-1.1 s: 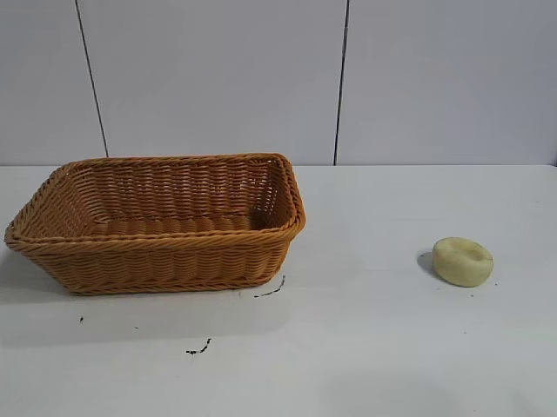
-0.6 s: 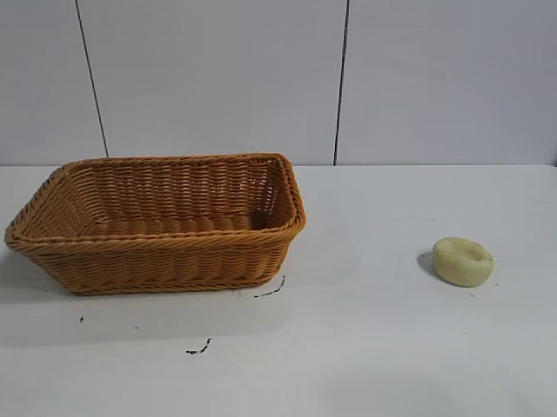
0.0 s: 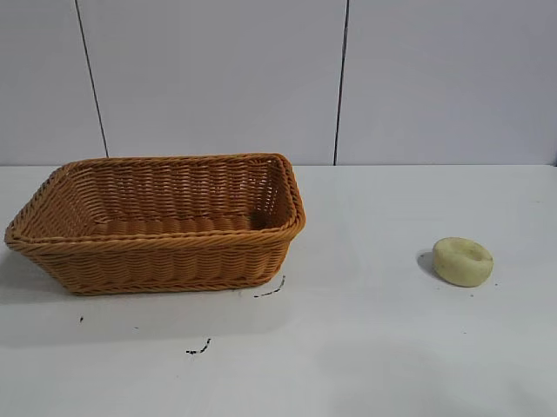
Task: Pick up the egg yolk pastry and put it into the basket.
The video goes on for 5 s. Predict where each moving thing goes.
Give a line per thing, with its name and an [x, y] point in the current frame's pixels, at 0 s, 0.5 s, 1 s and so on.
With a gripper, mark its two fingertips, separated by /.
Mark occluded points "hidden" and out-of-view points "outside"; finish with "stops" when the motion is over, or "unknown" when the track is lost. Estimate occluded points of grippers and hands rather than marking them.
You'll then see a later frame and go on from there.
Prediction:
pale yellow egg yolk pastry: [462, 262] [462, 262] [462, 262] [462, 262] [462, 262] [466, 234] [470, 188] [404, 150] [290, 118] [192, 157] [185, 218]
black robot gripper: outside outside [498, 210]/[555, 212] [467, 234]/[535, 235] [437, 258]/[513, 258] [440, 239]/[501, 235] [458, 194]/[495, 185] [397, 157]/[424, 146] [284, 125]/[309, 114] [184, 163]/[209, 154] [162, 193]/[226, 180]

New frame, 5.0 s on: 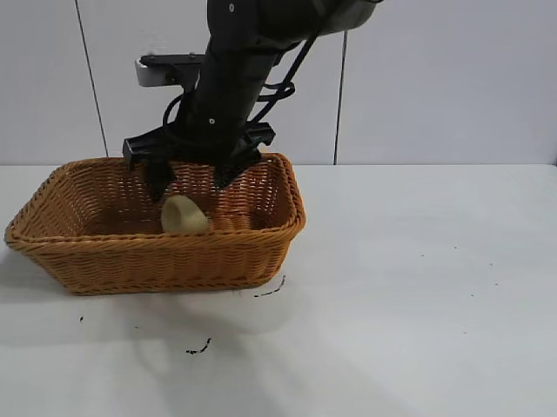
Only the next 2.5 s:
black robot gripper: [156, 202]/[219, 189] [229, 86]/[303, 82] [409, 85]/[483, 87] [474, 99]/[534, 101] [520, 103]/[555, 106] outside

